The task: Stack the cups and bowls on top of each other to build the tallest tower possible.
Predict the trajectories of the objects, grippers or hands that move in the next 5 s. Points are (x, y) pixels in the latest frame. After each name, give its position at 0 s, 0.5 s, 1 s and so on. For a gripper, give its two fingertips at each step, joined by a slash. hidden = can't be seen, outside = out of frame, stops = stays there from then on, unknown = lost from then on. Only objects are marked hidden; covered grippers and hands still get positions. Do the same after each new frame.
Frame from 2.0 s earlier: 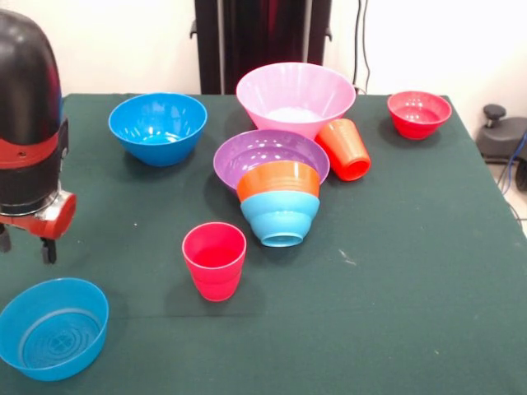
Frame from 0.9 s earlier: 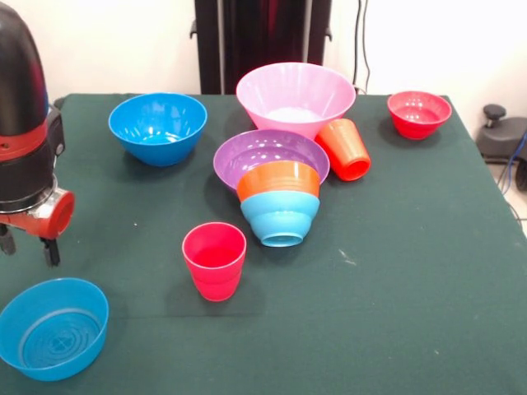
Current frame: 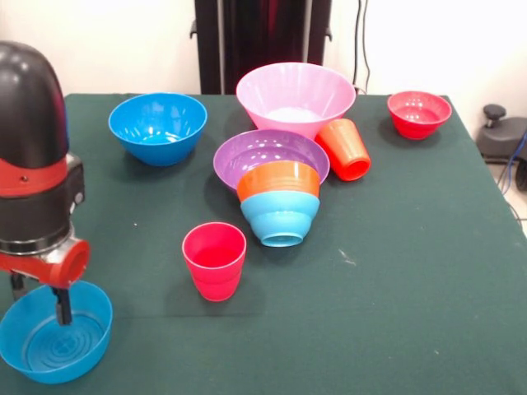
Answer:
translucent blue bowl: (55, 332) (51, 339) (48, 342) (48, 342) (48, 342) (51, 337) (51, 336) (71, 317) (98, 302) (114, 293) (126, 286)
gripper: (61, 320)/(31, 310) (60, 334)/(38, 318) (56, 337)/(34, 321) (56, 337)/(35, 320) (56, 336)/(36, 318) (59, 330)/(38, 313) (74, 318)/(53, 300) (103, 290)/(89, 279) (80, 274)/(80, 274) (90, 269)/(90, 269) (103, 263)/(103, 263)

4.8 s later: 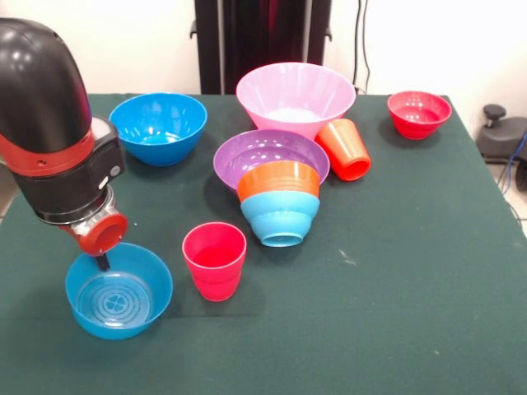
translucent blue bowl: (119, 290) (137, 279) (142, 274) (142, 271) (139, 265) (138, 250) (143, 232) (161, 214) (216, 196) (244, 201) (239, 206)
gripper: (99, 265)/(99, 265) (115, 254)/(115, 254) (121, 248)/(121, 248) (122, 248)/(122, 248) (115, 241)/(115, 241) (119, 224)/(119, 224) (122, 207)/(122, 207) (142, 186)/(142, 186) (192, 172)/(192, 172) (220, 180)/(220, 180) (212, 183)/(212, 183)

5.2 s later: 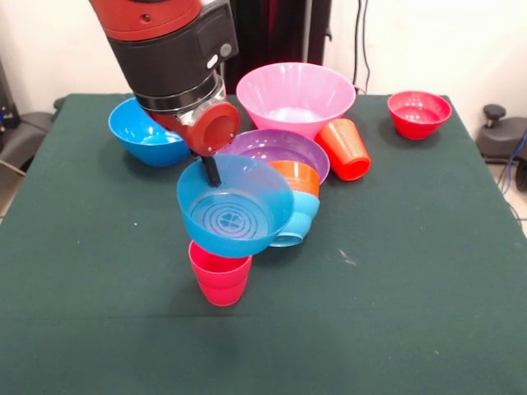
translucent blue bowl: (235, 206) (224, 206) (212, 218) (209, 229) (213, 232) (213, 232) (216, 229) (221, 224) (221, 223) (226, 220) (228, 216)
gripper: (210, 183)/(210, 183) (198, 182)/(198, 182) (189, 190)/(189, 190) (185, 205)/(185, 205) (189, 208)/(189, 208) (190, 208)/(190, 208) (192, 206)/(192, 206) (197, 201)/(197, 201) (198, 200)/(198, 200) (204, 197)/(204, 197) (206, 194)/(206, 194)

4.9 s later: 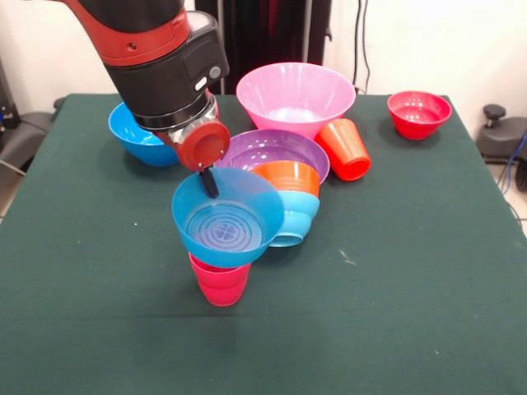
translucent blue bowl: (228, 217) (230, 213) (231, 214) (236, 214) (236, 215) (235, 214) (235, 214) (224, 224) (182, 251) (166, 243) (165, 238)
gripper: (207, 193)/(207, 193) (208, 190)/(208, 190) (209, 190)/(209, 190) (213, 191)/(213, 191) (214, 191)/(214, 191) (213, 191)/(213, 191) (213, 191)/(213, 191) (201, 203)/(201, 203) (192, 229)/(181, 216) (198, 230)/(184, 212) (201, 228)/(187, 211)

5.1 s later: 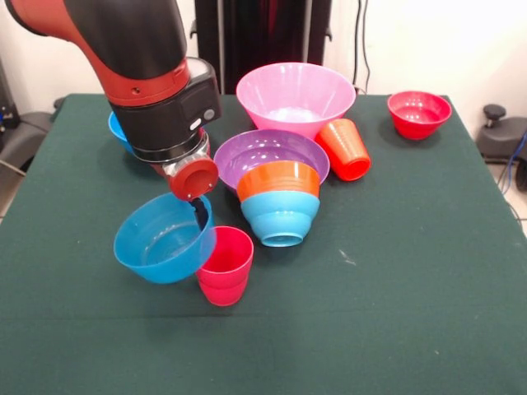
translucent blue bowl: (165, 238) (166, 239) (175, 235) (183, 235) (188, 235) (206, 235) (219, 287) (218, 337) (212, 341) stops
gripper: (201, 228)/(187, 211) (200, 227)/(186, 209) (206, 223)/(191, 205) (209, 221)/(193, 203) (216, 221)/(200, 204) (234, 219)/(216, 202) (256, 220)/(237, 203) (256, 221)/(237, 204) (252, 224)/(234, 207) (238, 253)/(222, 235) (215, 274)/(199, 254)

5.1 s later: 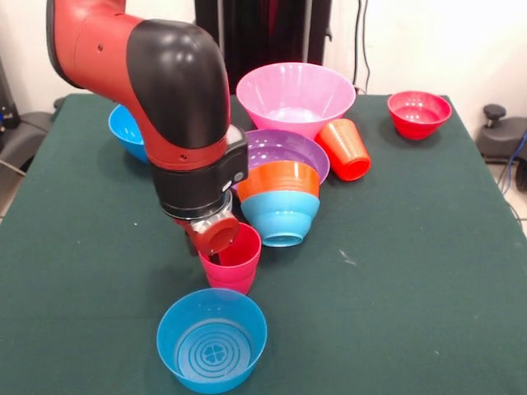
translucent blue bowl: (212, 341) (212, 341) (212, 341) (212, 341) (212, 341) (212, 341) (212, 341) (212, 341) (222, 335) (226, 330) (221, 332)
gripper: (207, 277)/(191, 258) (205, 278)/(189, 259) (210, 256)/(194, 236) (207, 232)/(190, 212) (177, 255)/(160, 234) (163, 296)/(145, 276) (192, 316)/(174, 297) (215, 324)/(196, 307) (203, 315)/(202, 314) (192, 314)/(192, 314) (191, 314)/(191, 314)

